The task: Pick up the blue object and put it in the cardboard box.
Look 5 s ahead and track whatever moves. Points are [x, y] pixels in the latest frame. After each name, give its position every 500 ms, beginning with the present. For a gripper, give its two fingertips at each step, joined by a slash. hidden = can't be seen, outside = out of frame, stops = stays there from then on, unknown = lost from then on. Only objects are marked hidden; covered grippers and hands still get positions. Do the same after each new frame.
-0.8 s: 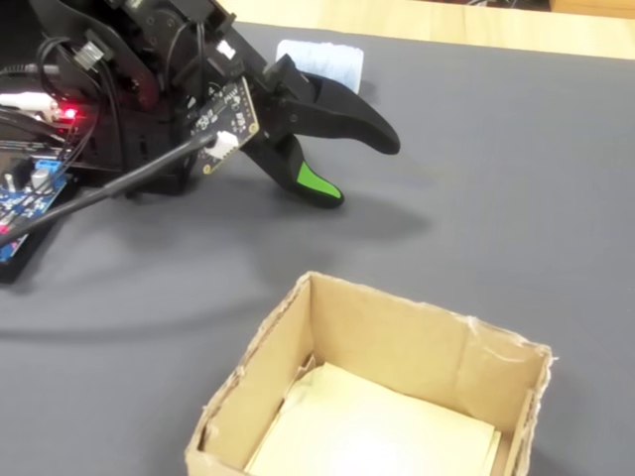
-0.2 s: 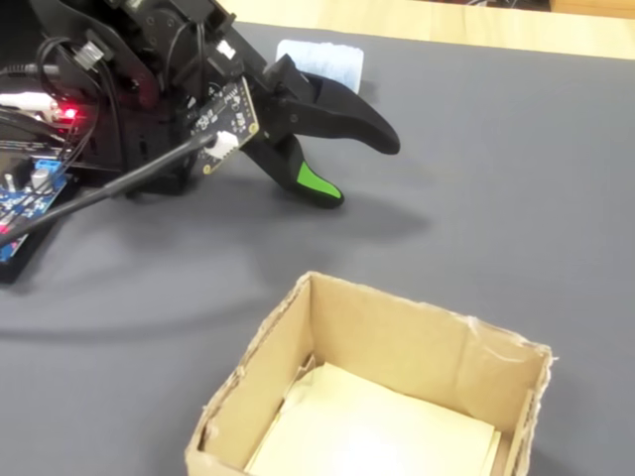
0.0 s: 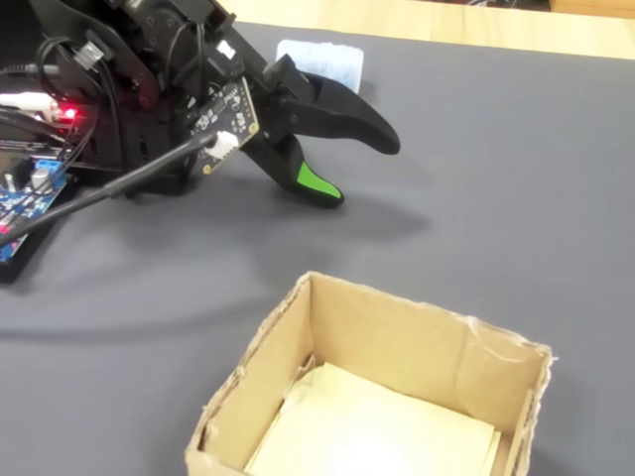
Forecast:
light blue yarn spool: [319, 67] [319, 67] [319, 67] [319, 67] [319, 67] [319, 67] [319, 67] [337, 63] [367, 56] [396, 48] [438, 56]
gripper: [384, 165]/[344, 193] [384, 165]/[344, 193] [384, 165]/[344, 193] [388, 162]/[346, 191] [370, 153]/[323, 175] [378, 41]/[350, 84] [344, 7]/[339, 45] [320, 36]/[321, 65] [335, 50]/[331, 69] [395, 17]/[384, 44] [465, 22]/[443, 55]

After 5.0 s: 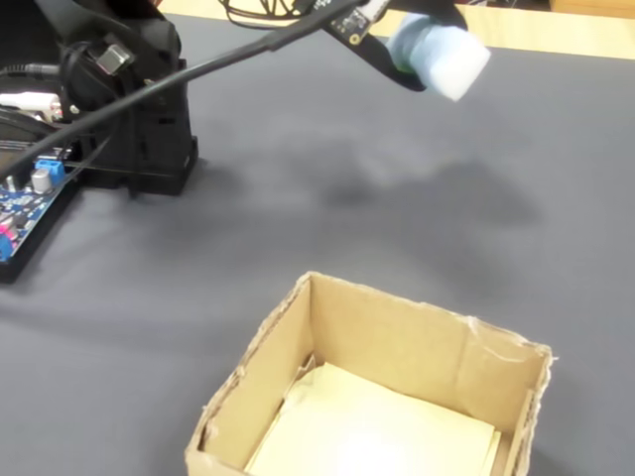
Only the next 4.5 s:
light blue yarn spool: [438, 56] [446, 102] [370, 162] [379, 273] [392, 333] [405, 393] [413, 429] stops
gripper: [465, 22]/[443, 55] [488, 59]/[466, 95] [400, 158]/[395, 185] [408, 290]/[398, 296] [414, 255]/[383, 273] [474, 100]/[428, 154] [442, 114]/[398, 155] [391, 155]/[352, 188] [389, 160]/[349, 191] [389, 160]/[349, 192]

